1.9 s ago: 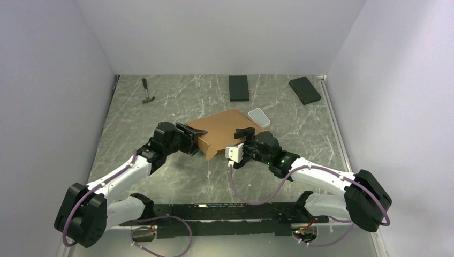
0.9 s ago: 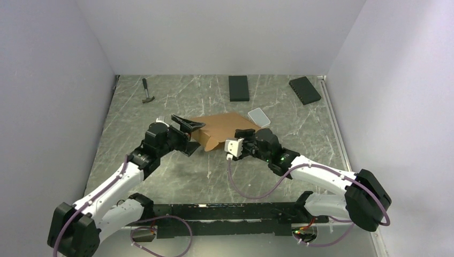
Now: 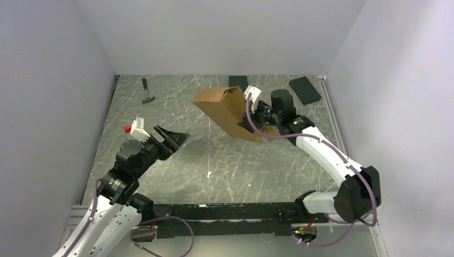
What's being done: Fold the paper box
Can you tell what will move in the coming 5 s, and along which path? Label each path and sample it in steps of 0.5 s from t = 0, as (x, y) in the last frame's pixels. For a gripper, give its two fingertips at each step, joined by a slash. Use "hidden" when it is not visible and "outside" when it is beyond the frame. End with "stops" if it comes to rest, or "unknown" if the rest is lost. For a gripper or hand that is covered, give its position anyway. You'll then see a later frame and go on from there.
brown cardboard box: (231, 114) (230, 116) (227, 128) (221, 135) (218, 142) stops
robot's left gripper: (178, 142)/(188, 134) (175, 144)/(187, 136) (179, 148)/(192, 139) (179, 144)/(197, 140) (181, 139)/(199, 138) (182, 141)/(200, 140) (180, 131)/(199, 132) (190, 139)/(205, 141) (201, 147)/(213, 148) stops
robot's right gripper: (239, 123)/(245, 113) (238, 117)/(243, 115) (236, 124)/(240, 127) (231, 130)/(234, 134) (228, 137)/(232, 142) (228, 136)/(237, 139) (241, 129)/(253, 123) (254, 163)/(252, 141) (254, 180)/(246, 163) (253, 179)/(246, 167) (251, 179)/(245, 170)

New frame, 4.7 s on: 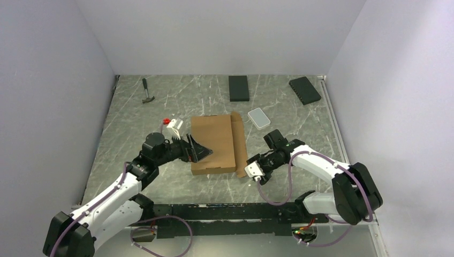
robot's left gripper: (201, 149)/(212, 150) (200, 150)/(211, 151) (198, 152)/(210, 153) (193, 155)/(208, 154) (194, 153)/(208, 152) stops
robot's right gripper: (253, 179)/(246, 168) (248, 178)/(244, 172) (244, 176)/(244, 175) (241, 170)/(241, 170) stops

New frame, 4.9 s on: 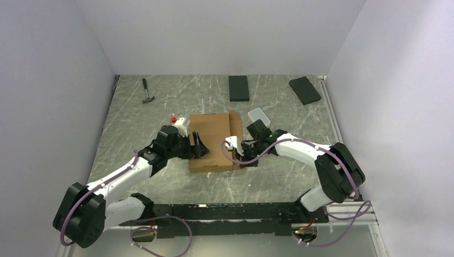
robot's left gripper: (196, 152)/(209, 151) (198, 150)/(211, 150) (199, 150)/(212, 150) (197, 151)/(210, 151) (181, 156)/(192, 153) (188, 173)/(189, 172) (195, 182)/(195, 182) (193, 176)/(193, 176) (186, 169)/(186, 168) (185, 143)/(186, 143) (176, 128)/(186, 122)
robot's right gripper: (240, 167)/(240, 167) (237, 166)/(237, 166) (234, 166)/(234, 165) (241, 157)/(241, 150) (244, 140)/(245, 138) (235, 125)/(237, 121) (225, 111)/(228, 109) (225, 114)/(227, 113) (237, 124)/(239, 123) (243, 137)/(247, 135) (251, 130)/(254, 127)

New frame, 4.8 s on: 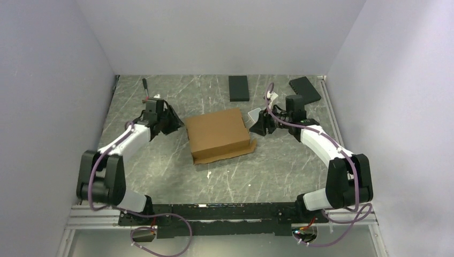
robot's left gripper: (178, 128)/(184, 124) (180, 151)/(193, 145) (187, 138)/(195, 134) (187, 121)/(195, 119) (168, 108)/(186, 106) (196, 146)/(205, 144) (197, 150)/(206, 142) (201, 143)/(208, 135) (201, 141)/(207, 136) (192, 135)/(204, 134) (209, 163)/(221, 172)
robot's right gripper: (249, 130)/(254, 125) (254, 127)/(254, 127) (246, 135)/(246, 135) (237, 150)/(237, 150) (252, 135)/(253, 133) (245, 133)/(251, 126) (239, 114)/(247, 112) (241, 121)/(244, 120) (247, 139)/(250, 138) (256, 137)/(263, 129) (257, 148)/(260, 135)

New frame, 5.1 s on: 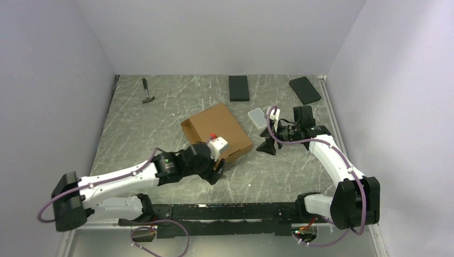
robot's left gripper: (211, 164)/(222, 174) (207, 164)/(214, 175) (212, 164)/(216, 169) (211, 166)/(214, 169) (211, 167)/(214, 170) (213, 168)/(213, 168) (213, 169)/(213, 169) (212, 169)/(212, 169) (211, 169)/(211, 169) (212, 169)/(212, 169) (214, 167)/(214, 167)
robot's right gripper: (257, 149)/(260, 136) (257, 149)/(260, 136) (257, 150)/(260, 137) (257, 150)/(260, 137) (251, 141)/(258, 134) (247, 140)/(254, 140) stops

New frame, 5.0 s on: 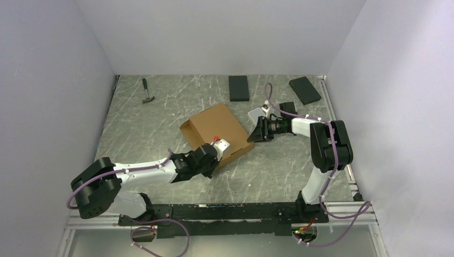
brown cardboard box: (217, 136) (217, 136) (217, 136) (217, 135) (218, 135) (218, 134) (219, 134) (219, 134) (223, 129) stops
robot's left gripper: (214, 167)/(214, 167) (208, 156)/(217, 161) (193, 168)/(193, 168) (198, 174)/(198, 174) (210, 164)/(210, 164) (209, 164)/(209, 163) (184, 153)/(187, 149) (189, 130)/(189, 130) (200, 124)/(200, 124) (194, 132)/(194, 132) (185, 121)/(185, 121)

